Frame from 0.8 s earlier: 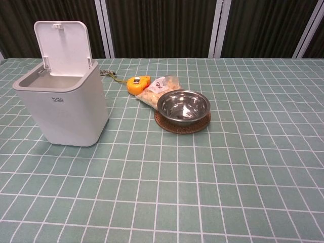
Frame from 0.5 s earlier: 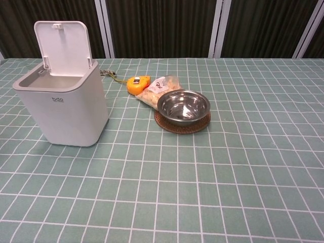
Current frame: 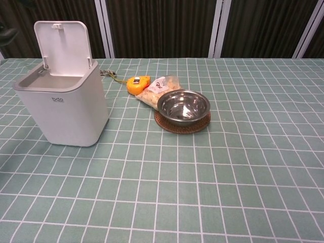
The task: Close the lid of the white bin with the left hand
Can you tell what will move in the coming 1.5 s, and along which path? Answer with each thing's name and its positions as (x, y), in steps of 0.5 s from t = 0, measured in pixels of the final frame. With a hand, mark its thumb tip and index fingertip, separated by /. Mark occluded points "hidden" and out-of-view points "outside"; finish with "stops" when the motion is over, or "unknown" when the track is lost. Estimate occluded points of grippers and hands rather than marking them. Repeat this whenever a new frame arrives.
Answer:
white bin lid: (64, 48) (63, 48) (55, 60) (58, 75)
black robot hand: (17, 31)/(35, 8) (61, 41)/(70, 20) (39, 67)/(58, 48) (27, 99)/(54, 85)

